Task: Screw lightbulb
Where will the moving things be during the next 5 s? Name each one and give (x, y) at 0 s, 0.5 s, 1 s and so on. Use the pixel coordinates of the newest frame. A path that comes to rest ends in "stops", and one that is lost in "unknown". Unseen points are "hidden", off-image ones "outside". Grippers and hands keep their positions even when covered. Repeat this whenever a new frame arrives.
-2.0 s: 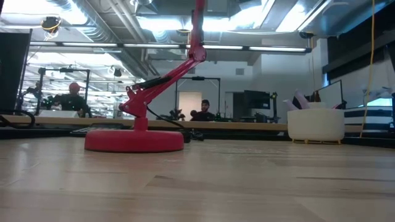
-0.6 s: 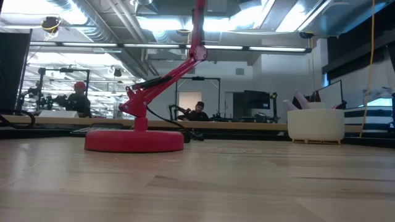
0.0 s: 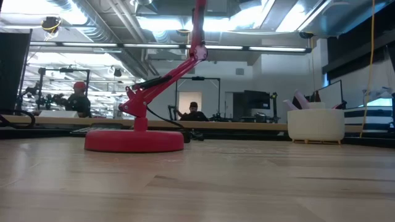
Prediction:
red desk lamp: (152, 96) (151, 96) (151, 96) (150, 96) (150, 96) (149, 96) (148, 96) (147, 96) (146, 96) (143, 96) (138, 95)

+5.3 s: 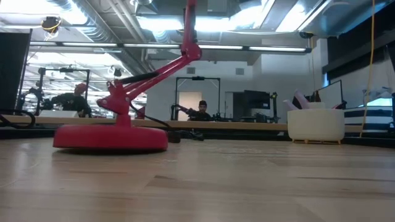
red desk lamp: (135, 94) (131, 93) (129, 93) stops

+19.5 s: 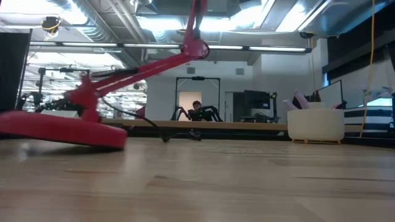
red desk lamp: (108, 90) (96, 89) (127, 94) (143, 96) stops

